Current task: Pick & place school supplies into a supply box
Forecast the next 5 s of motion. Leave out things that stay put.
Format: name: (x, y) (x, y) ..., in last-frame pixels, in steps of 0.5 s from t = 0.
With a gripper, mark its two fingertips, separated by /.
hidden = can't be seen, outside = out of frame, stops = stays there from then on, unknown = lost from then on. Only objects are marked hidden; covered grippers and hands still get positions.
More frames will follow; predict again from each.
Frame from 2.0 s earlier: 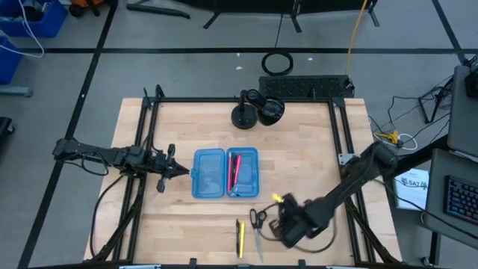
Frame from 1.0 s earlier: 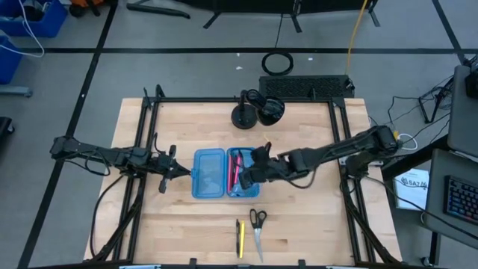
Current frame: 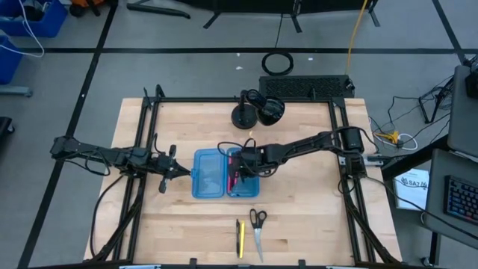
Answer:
robot's left gripper: (190, 173)/(190, 174) (190, 173)/(190, 174) (190, 173)/(190, 174) (190, 173)/(190, 174) (190, 173)/(190, 174) (191, 167)/(191, 168) (193, 163)/(193, 164) (194, 161)/(194, 162) (195, 158)/(195, 159) (202, 154)/(202, 154) (233, 224)/(233, 224)
robot's right gripper: (238, 175)/(239, 175) (242, 172)/(243, 172) (243, 175)/(244, 175) (237, 173)/(241, 173) (237, 161)/(238, 159) (261, 176)/(261, 176) (273, 180)/(273, 180) (295, 171)/(295, 171) (295, 167)/(295, 167) stops

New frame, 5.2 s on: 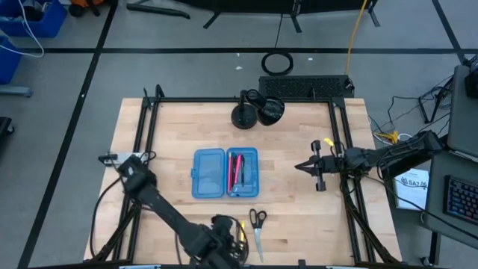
black pen: (238, 238) hidden hidden hidden hidden hidden hidden hidden (239, 236) (244, 229) (246, 196)
yellow pen: (242, 240) (242, 240) (242, 240) (245, 250) stops
robot's left gripper: (231, 238)/(231, 238) (238, 241)/(238, 241) (233, 233)/(243, 237) (229, 232)/(238, 236) (224, 227)/(232, 235) (231, 231)/(235, 242) (232, 234)/(235, 246) (230, 236)/(232, 246) (230, 238)/(231, 239) (240, 233)/(241, 234) (244, 201)/(245, 202)

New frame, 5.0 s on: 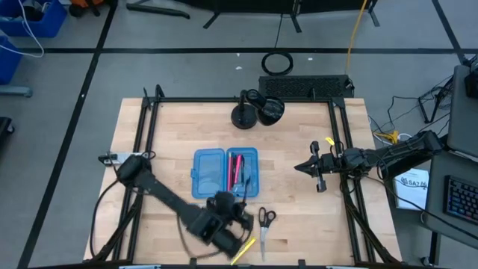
black pen: (246, 196) hidden (241, 181) hidden (240, 181) stops
robot's left gripper: (244, 201)/(245, 202) (242, 173)/(243, 173) (231, 175)/(231, 175) (238, 171)/(238, 171) (221, 186)/(221, 186) (220, 186)/(220, 186) (212, 171)/(212, 171) (210, 163)/(210, 164) stops
robot's right gripper: (294, 168)/(294, 168) (294, 168)/(294, 168) (294, 168)/(294, 168) (294, 169)/(294, 169) (294, 170)/(294, 170) (293, 172)/(293, 172) (288, 168)/(288, 168) (274, 204)/(274, 204) (262, 233)/(258, 228) (257, 234)/(253, 229) (258, 255)/(253, 249)

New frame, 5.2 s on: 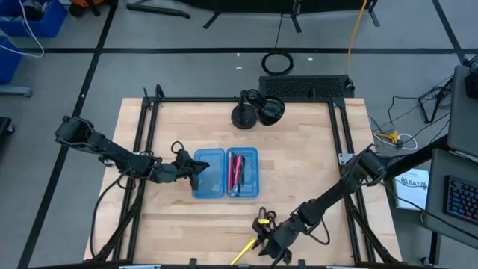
yellow pen: (243, 251) (243, 251) (243, 254) (237, 244) (240, 235) (245, 227) (245, 207) (243, 184) (242, 166) (241, 169) (240, 172)
robot's right gripper: (257, 258)/(251, 252) (249, 254)/(244, 247) (247, 253)/(243, 247) (247, 235)/(245, 234) (250, 221)/(248, 219) (252, 220)/(250, 219) (251, 220)/(249, 218) (251, 190)/(249, 189) (248, 156)/(246, 154) (244, 165)/(242, 165) (242, 167)/(239, 167)

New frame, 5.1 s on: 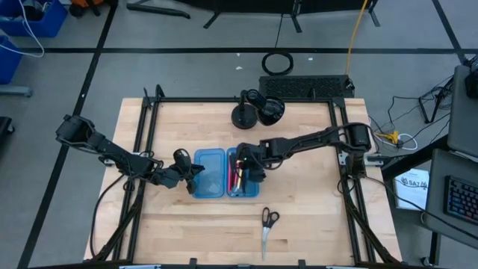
robot's right gripper: (240, 165)/(238, 165) (240, 168)/(238, 168) (236, 167)/(233, 166) (235, 159)/(230, 158) (255, 148)/(255, 147) (272, 168)/(272, 168) (278, 177)/(278, 177) (277, 177)/(277, 177) (260, 185)/(260, 185) (241, 227)/(241, 227) (265, 223)/(265, 223)

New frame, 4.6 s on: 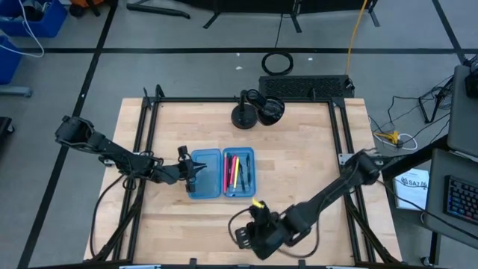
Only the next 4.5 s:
black-handled scissors: hidden hidden hidden hidden (275, 221) (283, 222) (282, 224) (279, 220) (258, 214) (240, 193)
robot's left gripper: (206, 165)/(207, 166) (207, 169)/(207, 170) (207, 169)/(207, 170) (206, 171)/(206, 172) stops
robot's right gripper: (243, 230)/(243, 230) (266, 219)/(266, 219) (265, 217)/(270, 216) (265, 219)/(271, 218) (269, 214)/(274, 212) (274, 211)/(278, 206) (276, 216)/(278, 213) (267, 211)/(270, 208) (251, 201)/(253, 200) (235, 177)/(238, 176)

